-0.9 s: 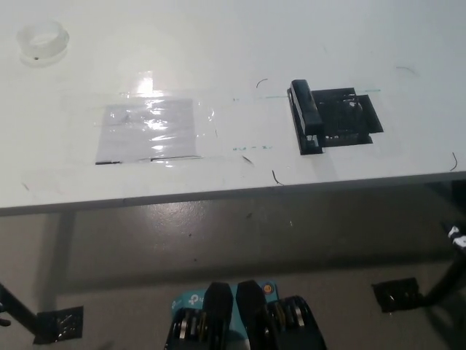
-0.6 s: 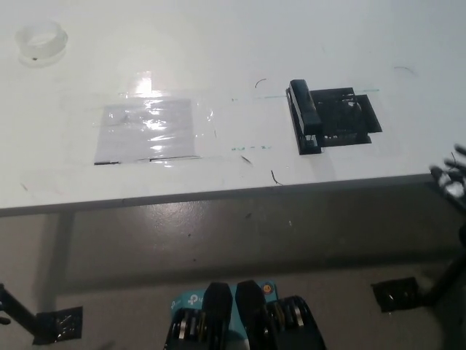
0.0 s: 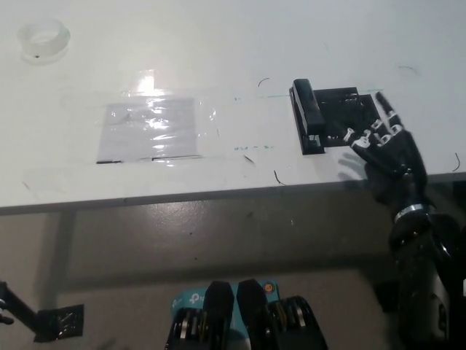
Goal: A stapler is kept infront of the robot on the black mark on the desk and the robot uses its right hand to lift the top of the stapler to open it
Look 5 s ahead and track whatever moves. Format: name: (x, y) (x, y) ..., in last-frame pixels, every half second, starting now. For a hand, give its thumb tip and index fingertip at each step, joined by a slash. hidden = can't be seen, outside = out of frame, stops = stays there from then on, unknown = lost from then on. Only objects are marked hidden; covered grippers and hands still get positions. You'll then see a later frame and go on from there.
black stapler: (307, 113) (307, 113) (307, 113) (307, 113) (307, 113) (301, 112) (298, 111) (297, 99) (295, 89) (290, 81) (291, 79)
right hand: (344, 131)/(379, 94) (345, 125)/(366, 114) (340, 113)/(355, 111) (333, 118)/(348, 119) (332, 118)/(348, 120) (326, 112)/(342, 115) (317, 103)/(337, 106) (306, 51)/(332, 64) (293, 12)/(326, 31) (277, 1)/(316, 18) (275, 0)/(319, 9)
left hand: (12, 322)/(4, 285) (12, 323)/(4, 285) (12, 323)/(4, 285) (12, 323)/(4, 285) (12, 325)/(4, 286) (12, 333)/(4, 295) (12, 339)/(4, 314) (12, 345)/(6, 321) (9, 349)/(10, 328) (16, 344)/(7, 325) (16, 332)/(7, 324)

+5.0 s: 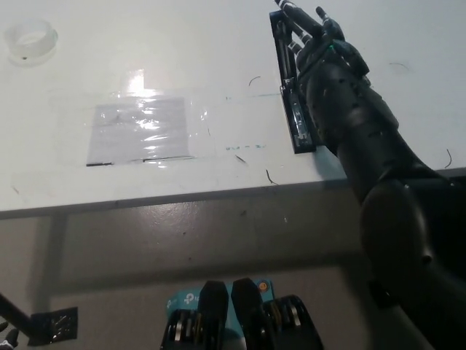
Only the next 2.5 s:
black stapler: (291, 79) (301, 100) (307, 113) stops
right hand: (275, 0)/(319, 9) (305, 71)/(342, 75) (322, 125)/(356, 121) (349, 145)/(381, 133) (449, 183)/(463, 168) (447, 259)/(462, 230)
left hand: (16, 332)/(7, 324) (19, 328)/(10, 321) (21, 325)/(11, 318) (17, 327)/(10, 316) (9, 347)/(7, 315) (10, 346)/(7, 316)

